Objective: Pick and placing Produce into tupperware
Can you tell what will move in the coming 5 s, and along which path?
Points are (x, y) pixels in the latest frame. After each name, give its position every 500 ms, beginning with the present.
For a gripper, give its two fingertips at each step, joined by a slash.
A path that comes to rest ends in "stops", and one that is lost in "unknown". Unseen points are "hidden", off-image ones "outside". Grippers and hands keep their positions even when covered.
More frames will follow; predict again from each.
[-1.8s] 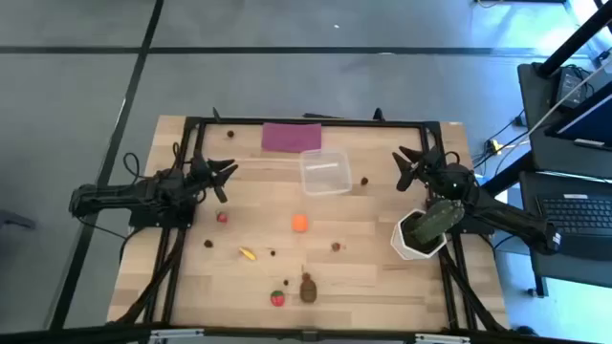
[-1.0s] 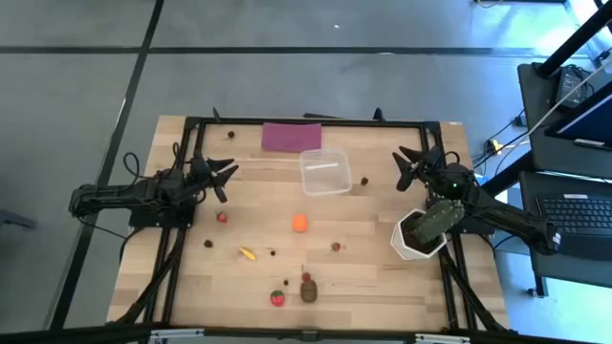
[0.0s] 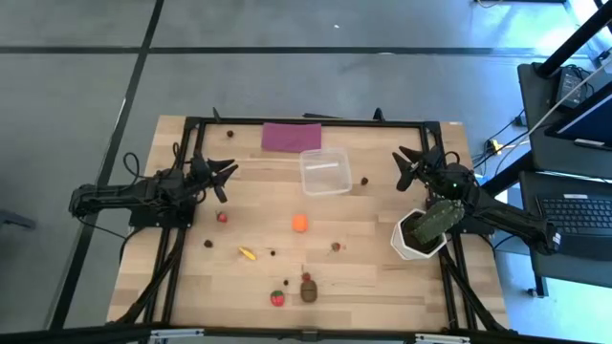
robot's right gripper: (393, 153)/(399, 148) (393, 153)/(399, 148) (394, 152)/(399, 148) (394, 151)/(398, 148) (393, 152)/(399, 148) (391, 155)/(401, 145) (404, 141)/(415, 134) (402, 114)/(417, 102) (368, 133)/(382, 119) (362, 158)/(372, 143) (364, 176)/(375, 163)

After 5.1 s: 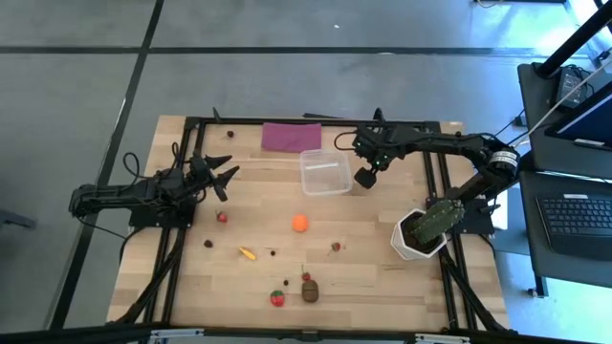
robot's right gripper: (365, 177)/(376, 165) (359, 183)/(370, 171) (358, 183)/(368, 170) (359, 187)/(369, 175) (360, 188)/(368, 179) (362, 186)/(366, 181) (374, 191)/(377, 186) (330, 165)/(331, 160) (321, 171)/(322, 165) (324, 183)/(326, 177) (324, 184)/(326, 177)

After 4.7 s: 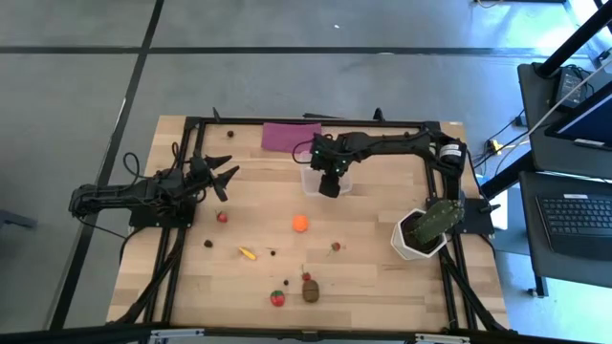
robot's right gripper: (324, 184)/(326, 177) (325, 184)/(327, 176) (328, 175)/(327, 166) (332, 203)/(327, 194) (348, 232)/(343, 224) (347, 242)/(342, 233) (345, 243)/(339, 233) (342, 247)/(334, 235) (336, 248)/(328, 235) stops

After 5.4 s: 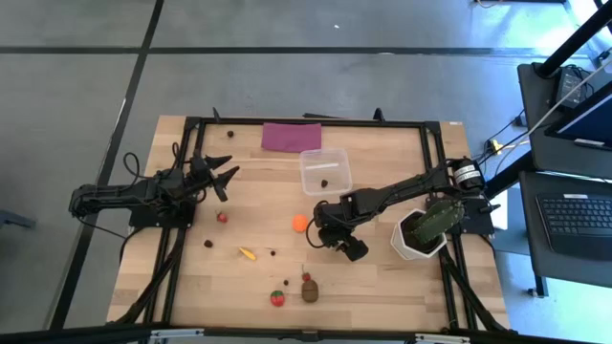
robot's right gripper: (337, 251)/(329, 239) (338, 250)/(329, 239) (339, 254)/(331, 242) (339, 254)/(331, 243) (337, 249)/(333, 243) (340, 243)/(337, 238) (313, 191)/(312, 184) (324, 174)/(325, 168) (329, 181)/(330, 175) (328, 179)/(330, 171) (317, 149)/(321, 134)

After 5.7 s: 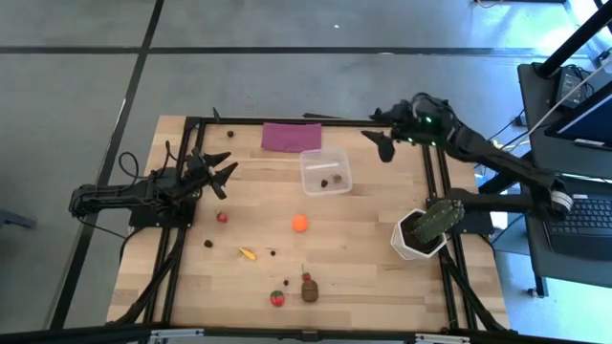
robot's left gripper: (231, 154)/(238, 163) (229, 151)/(236, 159) (221, 140)/(230, 151) (221, 138)/(229, 147) (218, 118)/(233, 125) (218, 119)/(234, 124) (219, 123)/(232, 131) (221, 120)/(235, 126) (221, 127)/(235, 133) (225, 133)/(237, 138) (225, 132)/(236, 136)
robot's right gripper: (362, 132)/(369, 119) (376, 141)/(384, 128) (382, 134)/(391, 121) stops

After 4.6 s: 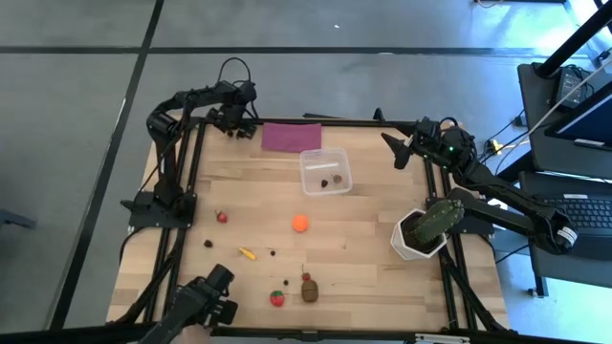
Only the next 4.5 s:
robot's left gripper: (225, 132)/(236, 137) (225, 132)/(236, 136) (227, 133)/(236, 136) (229, 133)/(233, 135) (227, 134)/(233, 137) (226, 136)/(230, 139) (234, 147)/(238, 148) (281, 165)/(281, 165) (327, 184)/(326, 186) (328, 168)/(330, 172)

